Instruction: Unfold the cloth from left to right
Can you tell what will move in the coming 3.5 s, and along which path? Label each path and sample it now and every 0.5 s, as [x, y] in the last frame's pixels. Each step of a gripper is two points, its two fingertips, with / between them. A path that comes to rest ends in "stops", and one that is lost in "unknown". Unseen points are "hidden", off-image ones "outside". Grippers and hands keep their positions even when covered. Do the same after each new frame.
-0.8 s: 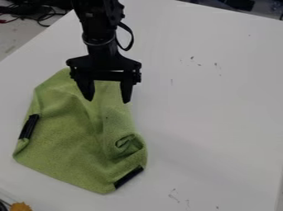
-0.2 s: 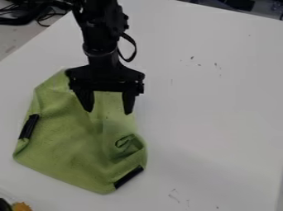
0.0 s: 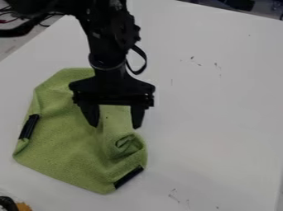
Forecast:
green cloth: [81, 131] [81, 131] [82, 135] [85, 144] [88, 153] [91, 160] [93, 156] [94, 154]
black robot gripper: [95, 127]/[136, 129] [105, 159]/[144, 159] [114, 183]/[149, 182] [123, 193]/[148, 192] [131, 203]/[147, 203] [137, 209]/[148, 209] [131, 197]/[164, 197] [130, 176]/[175, 177]

